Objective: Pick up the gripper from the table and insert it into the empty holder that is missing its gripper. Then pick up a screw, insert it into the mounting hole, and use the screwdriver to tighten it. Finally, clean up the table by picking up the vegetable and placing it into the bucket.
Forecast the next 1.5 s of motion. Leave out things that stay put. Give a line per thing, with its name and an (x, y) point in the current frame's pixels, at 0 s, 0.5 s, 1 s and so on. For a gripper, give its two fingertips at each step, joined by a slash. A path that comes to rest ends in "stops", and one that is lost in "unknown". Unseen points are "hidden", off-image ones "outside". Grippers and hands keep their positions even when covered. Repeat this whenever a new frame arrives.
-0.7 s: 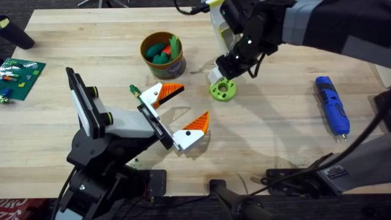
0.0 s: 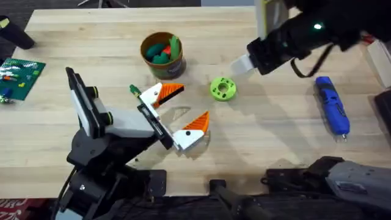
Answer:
right gripper: (235, 73)/(232, 65) (225, 91)/(222, 82) (216, 101)/(213, 93) (214, 105)/(211, 98)

